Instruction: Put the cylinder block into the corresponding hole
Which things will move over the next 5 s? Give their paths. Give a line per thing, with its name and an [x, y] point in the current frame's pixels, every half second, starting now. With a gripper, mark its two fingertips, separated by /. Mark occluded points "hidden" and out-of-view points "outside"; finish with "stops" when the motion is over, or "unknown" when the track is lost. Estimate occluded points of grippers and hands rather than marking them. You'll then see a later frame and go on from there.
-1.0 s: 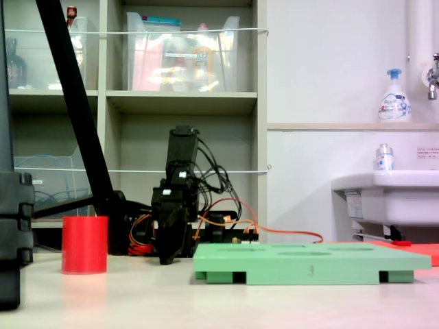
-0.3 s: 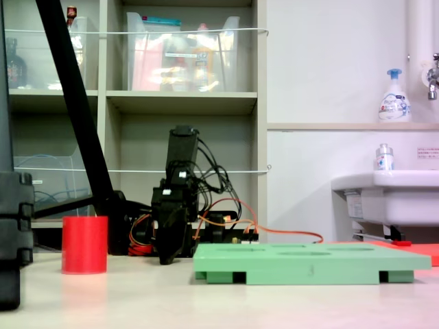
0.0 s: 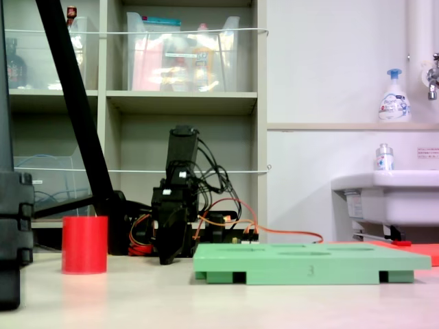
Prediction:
red cylinder block: [84, 245] [84, 245] [84, 245] [84, 245] [84, 245] [83, 245] [89, 232] [114, 191] [152, 149] [270, 165] [341, 202]
black robot gripper: [168, 263]/[163, 263] [153, 243]/[148, 242] [121, 209]/[112, 207] [127, 221]/[86, 213] [110, 242]/[74, 234] [97, 239]/[66, 232] [100, 224]/[70, 221] [129, 182]/[90, 184] [172, 140]/[122, 145] [295, 159]/[248, 157] [366, 198]/[329, 194]

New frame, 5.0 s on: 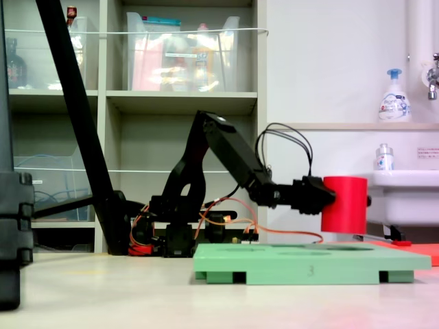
red cylinder block: [344, 205] [348, 219] [353, 230] [350, 240] [348, 240] [348, 240] [351, 243] stops
black robot gripper: [369, 201]/[333, 197] [372, 214]/[338, 210] [376, 225]/[346, 222] [356, 219]/[342, 220] [326, 164]/[321, 164] [248, 143]/[242, 143] [346, 207]/[342, 210] [336, 190]/[331, 192] [235, 134]/[229, 134] [184, 223]/[178, 223] [165, 261]/[159, 261]

